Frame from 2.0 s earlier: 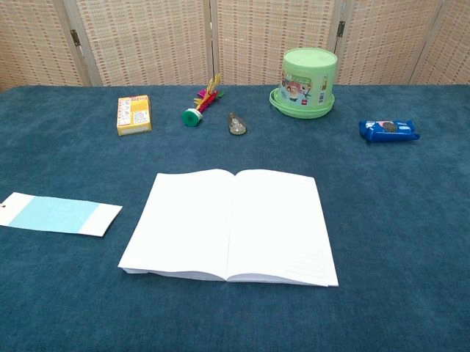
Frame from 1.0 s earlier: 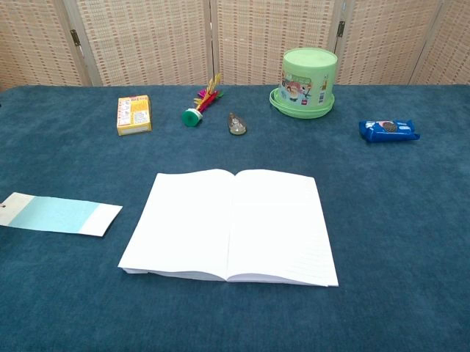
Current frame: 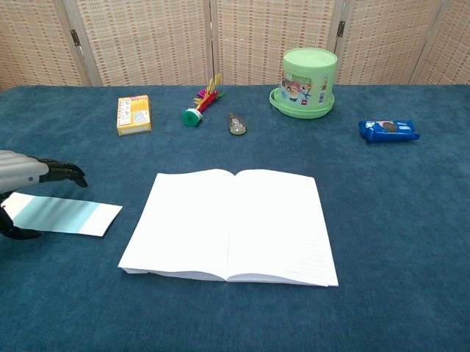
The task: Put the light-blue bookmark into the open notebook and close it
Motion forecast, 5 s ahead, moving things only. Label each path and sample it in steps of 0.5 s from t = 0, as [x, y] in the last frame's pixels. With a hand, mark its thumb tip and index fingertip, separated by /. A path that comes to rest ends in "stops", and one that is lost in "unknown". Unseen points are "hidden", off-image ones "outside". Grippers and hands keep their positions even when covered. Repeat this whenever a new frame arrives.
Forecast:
light-blue bookmark with pink tassel: [56, 214] [57, 215] [58, 215] [62, 214] [81, 186] [165, 152] [264, 148] [280, 140] [288, 194] [280, 223] [267, 222]
left robot hand: [40, 235]/[86, 186] [43, 237]/[82, 196] [48, 235]/[80, 199] [53, 232]/[81, 200] [72, 207]/[102, 172] [149, 173]/[184, 140] [243, 169]/[283, 136] [263, 156]/[300, 126] [268, 203]/[312, 179] [256, 227]/[304, 206] [231, 213]/[292, 181]

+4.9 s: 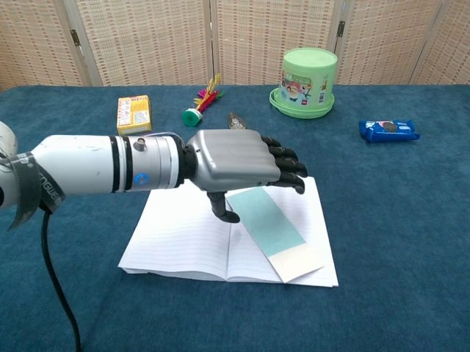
light-blue bookmark with pink tassel: [267, 222] [267, 222] [267, 222] [267, 222] [267, 222] [267, 222] [265, 223] [260, 224] [259, 225] [257, 223] [250, 216]
left robot hand: [239, 220]/[301, 192] [200, 186]/[254, 138] [93, 143]/[128, 83] [24, 131]/[54, 64] [7, 140]/[38, 71] [1, 145]/[31, 75] [0, 149]/[28, 80] [0, 151]/[23, 82] [0, 152]/[18, 82] [0, 154]/[13, 84] [0, 155]/[10, 86]
right robot hand: outside outside outside [463, 189]/[452, 159] [422, 240]/[387, 217] [360, 254]/[334, 235] [329, 250]/[305, 233] [311, 263]/[287, 241] [290, 281]/[265, 240] [267, 289]/[243, 236] [247, 278]/[225, 227]

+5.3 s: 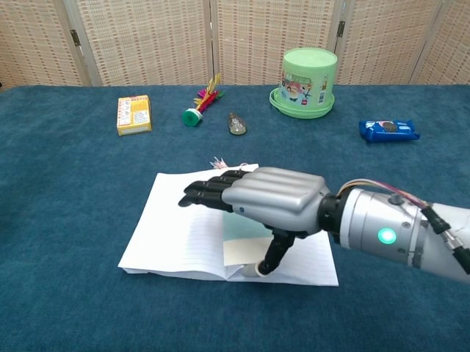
light-blue bookmark with pink tassel: [245, 212] [257, 216] stops
left robot hand: outside outside [0, 154]/[4, 84] outside outside outside outside outside outside outside [24, 176]/[54, 120]
right robot hand: [242, 271]/[219, 220] [275, 277]/[239, 221] [262, 212]/[225, 178] [236, 165]/[216, 162] [237, 168]/[221, 167] [245, 168]/[229, 167] [254, 168]/[239, 166] [267, 171]/[252, 166] [263, 173]/[248, 167] [294, 147]/[269, 119] outside

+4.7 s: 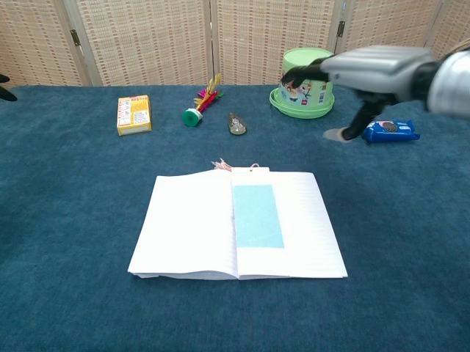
light-blue bookmark with pink tassel: [258, 219] [258, 219] [258, 219] [258, 219] [259, 219] [268, 215] [276, 213] [275, 212] [245, 221] [224, 230] [221, 232]
lined notebook with yellow cover: [236, 224] [236, 224] [236, 224] [236, 224] [237, 224] [246, 221] [256, 219] [257, 217] [233, 222] [218, 224] [230, 227]
left robot hand: [0, 159]/[16, 100] [40, 187]/[79, 134] [70, 234]/[123, 176] [99, 263]/[158, 203] [128, 267]/[184, 208] [152, 265]/[202, 210] [169, 260]/[206, 221] [174, 243]/[194, 228] [148, 217]/[163, 207] [144, 206]/[159, 203] [167, 208]/[209, 183]

